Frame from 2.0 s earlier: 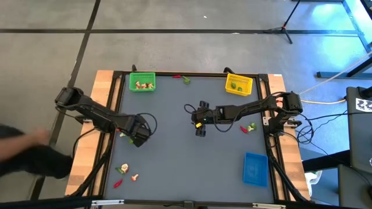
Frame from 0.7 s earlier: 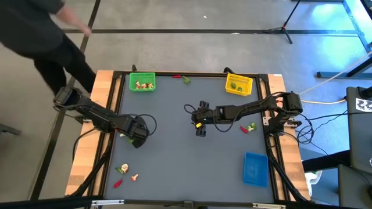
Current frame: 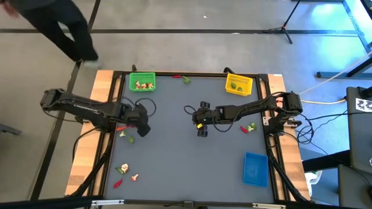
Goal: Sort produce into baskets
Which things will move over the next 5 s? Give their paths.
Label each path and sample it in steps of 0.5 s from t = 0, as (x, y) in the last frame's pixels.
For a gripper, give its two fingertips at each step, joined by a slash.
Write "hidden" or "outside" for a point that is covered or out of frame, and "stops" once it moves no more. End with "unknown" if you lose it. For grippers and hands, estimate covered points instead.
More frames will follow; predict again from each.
robot's left gripper: (143, 121)/(145, 122) (149, 99)/(151, 100) (144, 82)/(145, 83) (142, 79)/(144, 81) (145, 80)/(150, 84) (149, 98)/(153, 104) (142, 114)/(146, 120) (129, 122)/(132, 128) (128, 124)/(131, 130) (131, 127)/(131, 127) (148, 124)/(148, 125)

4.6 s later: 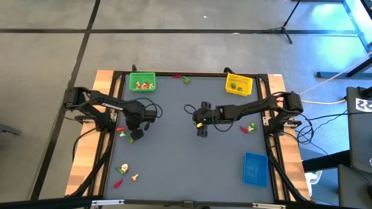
dark red chili pepper: hidden hidden hidden (173, 117) (175, 114) (176, 113) hidden hidden hidden hidden (233, 125)
robot's left gripper: (132, 126)/(132, 126) (154, 123)/(154, 124) (170, 120)/(171, 121) (175, 118)/(176, 119) (178, 114)/(178, 115) (178, 113)/(178, 115) (177, 109)/(178, 115) (176, 107)/(177, 112) stops
robot's right gripper: (194, 124)/(195, 117) (198, 122)/(199, 115) (185, 121)/(185, 113) (178, 122)/(178, 114) (177, 116)/(177, 112) (177, 113)/(177, 113) (181, 103)/(181, 103) (201, 86)/(202, 85) (223, 80)/(223, 80) (225, 87)/(225, 87) (230, 124)/(230, 124)

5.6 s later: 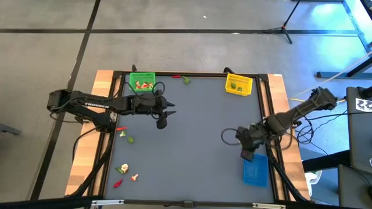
robot's right gripper: (243, 151)/(243, 150) (250, 158)/(250, 158) (256, 165)/(257, 161) (248, 155)/(249, 150) (248, 136)/(251, 132) (242, 131)/(245, 128) (242, 131)/(245, 128) (244, 130)/(244, 129) (241, 129)/(241, 128) (244, 144)/(244, 143) (247, 160)/(247, 159)

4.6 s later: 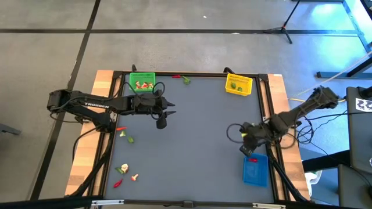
orange-red chili pepper: (121, 128) (121, 128) (121, 128) (121, 128) (121, 128) (121, 128) (121, 128) (121, 128) (121, 128) (125, 127) (145, 121)
robot's left gripper: (175, 106)/(176, 112) (175, 106)/(176, 112) (175, 106)/(176, 112) (175, 106)/(176, 112) (175, 102)/(177, 110) (167, 107)/(170, 115) (137, 122)/(143, 128) (125, 126)/(129, 133) (123, 125)/(125, 130) (123, 127)/(123, 128) (143, 121)/(143, 121)
robot's right gripper: (245, 148)/(246, 147) (247, 163)/(248, 162) (253, 165)/(253, 164) (255, 168)/(257, 162) (230, 144)/(232, 137) (217, 121)/(219, 115) (212, 119)/(215, 113) (213, 119)/(216, 113) stops

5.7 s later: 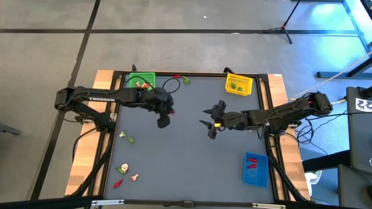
orange-red chili pepper: (173, 112) (186, 112) (192, 116) (192, 114) (192, 112) (192, 111) (193, 112) (201, 118) (220, 140) (242, 162) (253, 167)
robot's left gripper: (174, 111)/(174, 112) (188, 109)/(188, 110) (192, 114)/(192, 115) (192, 113)/(192, 114) (191, 109)/(191, 110) (191, 109)/(191, 110) (191, 108)/(192, 112) (182, 108)/(182, 115) stops
robot's right gripper: (200, 120)/(203, 112) (191, 120)/(194, 113) (189, 119)/(190, 114) (189, 119)/(190, 115) (189, 118)/(191, 112) (190, 114)/(191, 112) (190, 115)/(190, 113) (199, 119)/(199, 117) (220, 143)/(220, 142) (249, 171)/(249, 170) (257, 168)/(257, 167)

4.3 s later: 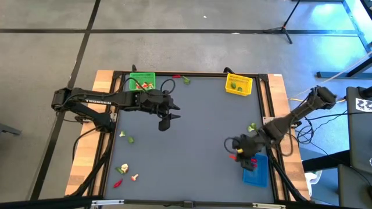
orange-red chili pepper: (234, 157) (253, 168) (252, 165) stops
robot's right gripper: (237, 162)/(237, 161) (257, 172)/(257, 171) (257, 167)/(257, 166) (257, 168)/(258, 164) (257, 164)/(258, 159) (245, 144)/(247, 139) (244, 123)/(249, 116) (249, 123)/(254, 117) (253, 127)/(256, 124) (254, 127)/(255, 126) (248, 123)/(250, 121)

